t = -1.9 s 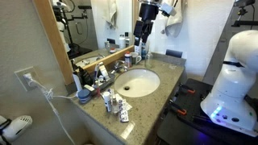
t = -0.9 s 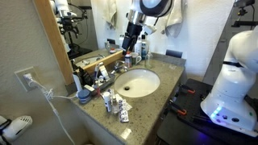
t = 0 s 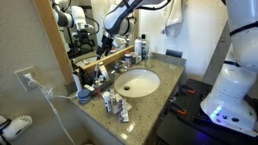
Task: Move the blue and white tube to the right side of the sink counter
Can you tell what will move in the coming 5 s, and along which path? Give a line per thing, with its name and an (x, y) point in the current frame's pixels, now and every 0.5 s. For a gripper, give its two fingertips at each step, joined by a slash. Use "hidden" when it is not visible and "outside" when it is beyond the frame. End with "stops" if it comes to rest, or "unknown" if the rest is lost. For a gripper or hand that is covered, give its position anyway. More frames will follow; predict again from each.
blue and white tube: (96, 73) (96, 73) (96, 73) (96, 73) (96, 73) (96, 73) (96, 73) (96, 73) (93, 69) (93, 62) (104, 57)
gripper: (106, 56)/(99, 59) (104, 59)/(95, 62) (105, 62)/(95, 64) (104, 67)/(93, 69) (103, 66)/(92, 68) (98, 68)/(94, 69) (95, 68)/(95, 68) (94, 67)/(93, 68) (90, 62)/(89, 62) (93, 57)/(92, 57) (104, 52)/(103, 52)

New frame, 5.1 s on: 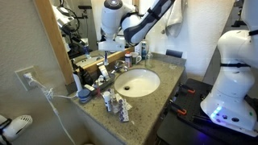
blue and white tube: (106, 56) (126, 53) (145, 51) (156, 50) (158, 51) (158, 58) (158, 60) (160, 61) (162, 62) (163, 61) (165, 60)
gripper: (106, 51)/(105, 51) (128, 46)/(127, 46) (145, 46)/(145, 46) (157, 45)/(156, 45) (159, 46)/(158, 46) (158, 53)/(158, 53) (157, 56)/(157, 56) (160, 57)/(159, 57) (163, 56)/(159, 57) (165, 55)/(156, 56) (163, 53)/(154, 55)

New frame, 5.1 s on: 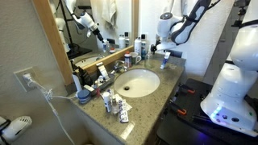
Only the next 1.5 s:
blue and white tube: (165, 60) (171, 66) stops
gripper: (163, 52)/(154, 53) (162, 45)/(151, 48) (151, 42)/(141, 45) (141, 40)/(130, 43)

